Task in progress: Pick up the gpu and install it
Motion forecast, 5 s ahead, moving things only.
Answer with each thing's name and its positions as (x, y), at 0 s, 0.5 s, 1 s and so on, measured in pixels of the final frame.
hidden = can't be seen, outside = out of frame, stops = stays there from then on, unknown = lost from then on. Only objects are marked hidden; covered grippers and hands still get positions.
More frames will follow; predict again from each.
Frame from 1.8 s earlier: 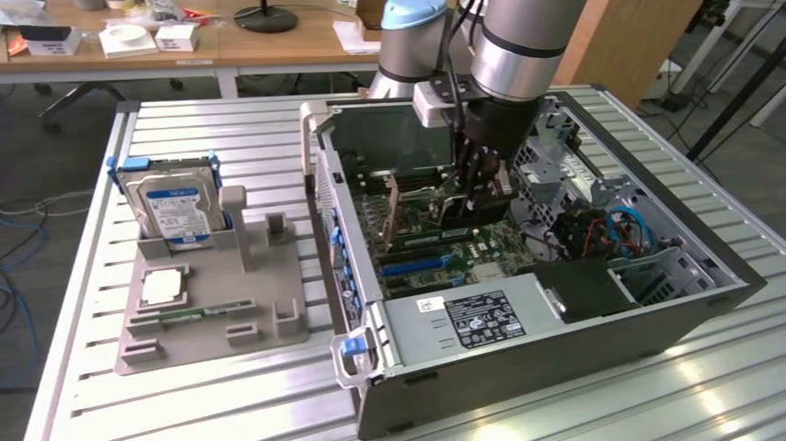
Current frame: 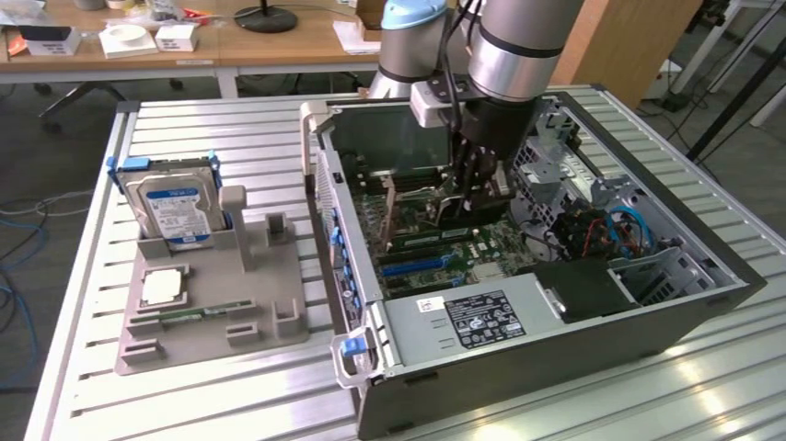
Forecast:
graphics card: (445, 213) (443, 214) (440, 214) (438, 214) (437, 216) (437, 219) (436, 222) (435, 225) stops

